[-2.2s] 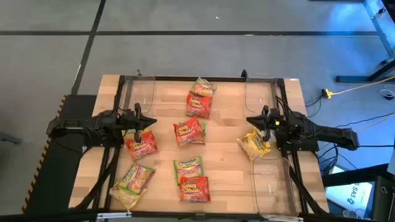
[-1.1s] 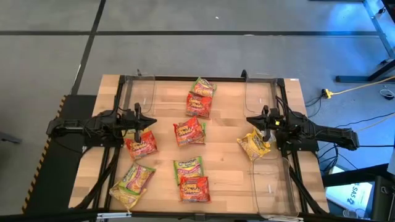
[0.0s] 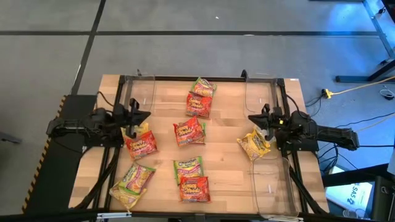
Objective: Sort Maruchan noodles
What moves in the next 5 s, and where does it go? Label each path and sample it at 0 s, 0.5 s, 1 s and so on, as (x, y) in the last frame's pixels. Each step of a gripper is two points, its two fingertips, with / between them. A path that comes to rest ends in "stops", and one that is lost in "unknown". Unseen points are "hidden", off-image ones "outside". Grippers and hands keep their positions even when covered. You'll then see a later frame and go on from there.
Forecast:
red Saucy Noods packet: (188, 131) (188, 131) (188, 131) (188, 131) (189, 132) (192, 134) (194, 136) (194, 137) (200, 131) (203, 129) (207, 125)
green and pink noodle packet: (193, 133) (193, 133) (193, 133) (193, 133) (193, 134) (193, 137) (193, 139) (193, 140) (199, 133) (204, 125) (206, 123)
robot's left gripper: (150, 113)/(150, 113) (163, 114)/(163, 114) (174, 120)/(174, 120) (172, 130)/(172, 130) (178, 136)/(178, 136) (183, 136)/(183, 136) (185, 132)/(185, 132) (186, 129)/(186, 129) (186, 124)/(186, 124) (186, 124)/(186, 125) (192, 123)/(193, 131)
robot's right gripper: (249, 118)/(249, 118) (242, 117)/(242, 117) (219, 119)/(219, 116) (199, 127)/(201, 118) (197, 133)/(198, 124) (195, 139)/(194, 130) (197, 143)/(194, 135) (195, 139)/(194, 135) (202, 135)/(201, 130) (205, 133)/(204, 128) (209, 126)/(208, 121)

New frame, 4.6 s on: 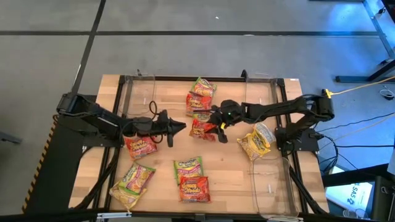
red Saucy Noods packet: (203, 129) (209, 124) (210, 127) (209, 127) (208, 126) (206, 124) (205, 122) (206, 121) (219, 111) (244, 89) (255, 79)
robot's left gripper: (186, 125)/(187, 126) (195, 122)/(196, 132) (204, 125)/(205, 136) (206, 129)/(206, 135) (204, 129)/(205, 134) (201, 125)/(202, 129) (201, 124)/(202, 129) (201, 124)/(202, 129) (196, 125)/(197, 131) stops
robot's right gripper: (204, 132)/(204, 127) (210, 126)/(209, 121) (211, 130)/(209, 125) (209, 130)/(208, 124) (216, 131)/(214, 120) (209, 124)/(209, 112) (204, 128)/(204, 117) (203, 125)/(203, 121) (222, 116)/(223, 111) (250, 90)/(251, 86) (259, 81)/(261, 77)

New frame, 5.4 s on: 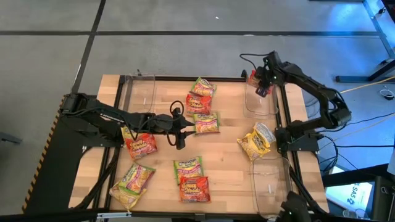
robot's left gripper: (195, 125)/(196, 132) (195, 125)/(196, 131) (195, 125)/(196, 131) (195, 125)/(196, 131) (196, 125)/(197, 131) (196, 124)/(197, 130) (196, 123)/(197, 130) (195, 121)/(197, 128) (180, 124)/(182, 131) (142, 124)/(147, 130) (140, 135)/(145, 140)
robot's right gripper: (259, 85)/(261, 81) (256, 87)/(258, 84) (256, 85)/(259, 81) (260, 83)/(265, 77) (262, 84)/(267, 79) (261, 80)/(266, 75) (252, 82)/(256, 77) (228, 115)/(230, 107) (222, 137)/(221, 128) stops

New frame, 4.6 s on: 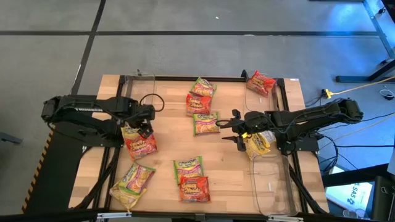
red Saucy Noods packet: (141, 145) (141, 146) (141, 147) (148, 145) (167, 135) (190, 129) (203, 128) (210, 126) (217, 124) (224, 123) (226, 123)
robot's left gripper: (139, 125)/(145, 131) (141, 136)/(146, 141) (138, 144)/(143, 148) (144, 147)/(144, 147) (165, 129)/(165, 129) (190, 129)/(190, 129) (201, 130)/(201, 130) (203, 128)/(203, 129) (199, 125)/(200, 131) (197, 123)/(198, 129) (200, 120)/(200, 125)
robot's right gripper: (222, 138)/(221, 130) (222, 138)/(221, 130) (222, 138)/(221, 130) (222, 138)/(221, 129) (220, 136)/(219, 127) (212, 135)/(214, 121) (208, 133)/(210, 121) (208, 133)/(209, 125) (211, 130)/(211, 126) (227, 125)/(227, 122) (232, 126)/(232, 122)

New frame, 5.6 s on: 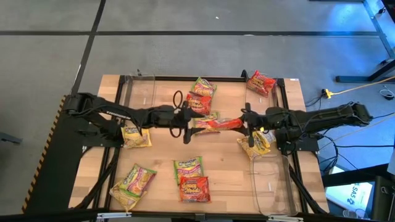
red Saucy Noods packet: (225, 124) (219, 125) (214, 126) (213, 124) (211, 124) (209, 123) (220, 115) (234, 105) (251, 91) (257, 89) (261, 89)
robot's left gripper: (205, 117)/(206, 128) (209, 121)/(209, 135) (210, 121)/(211, 132) (209, 123)/(210, 130) (203, 122)/(203, 129) (203, 121)/(204, 128) (203, 122)/(204, 129) (198, 119)/(200, 128) stops
robot's right gripper: (229, 128)/(228, 124) (221, 128)/(221, 124) (215, 130)/(214, 126) (214, 131)/(214, 123) (220, 128)/(220, 115) (205, 130)/(206, 118) (204, 126)/(204, 121) (220, 117)/(220, 114) (254, 94)/(255, 91) (258, 90)/(259, 87) (258, 92)/(259, 90)

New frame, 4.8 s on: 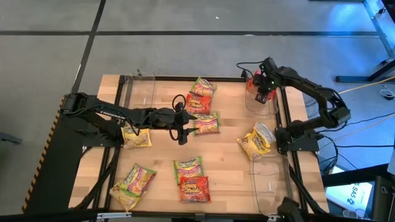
robot's left gripper: (198, 119)/(199, 128) (198, 119)/(199, 128) (198, 119)/(199, 128) (198, 119)/(199, 128) (197, 118)/(199, 128) (190, 120)/(193, 128) (184, 119)/(188, 126) (182, 112)/(186, 118) stops
robot's right gripper: (258, 92)/(259, 90) (257, 92)/(260, 87) (259, 87)/(263, 81) (262, 84)/(267, 78) (242, 95)/(244, 88) (220, 103)/(222, 95) (201, 96)/(206, 86) (196, 95)/(200, 87) (198, 98)/(203, 90) (199, 109)/(201, 101) (197, 117)/(197, 108)

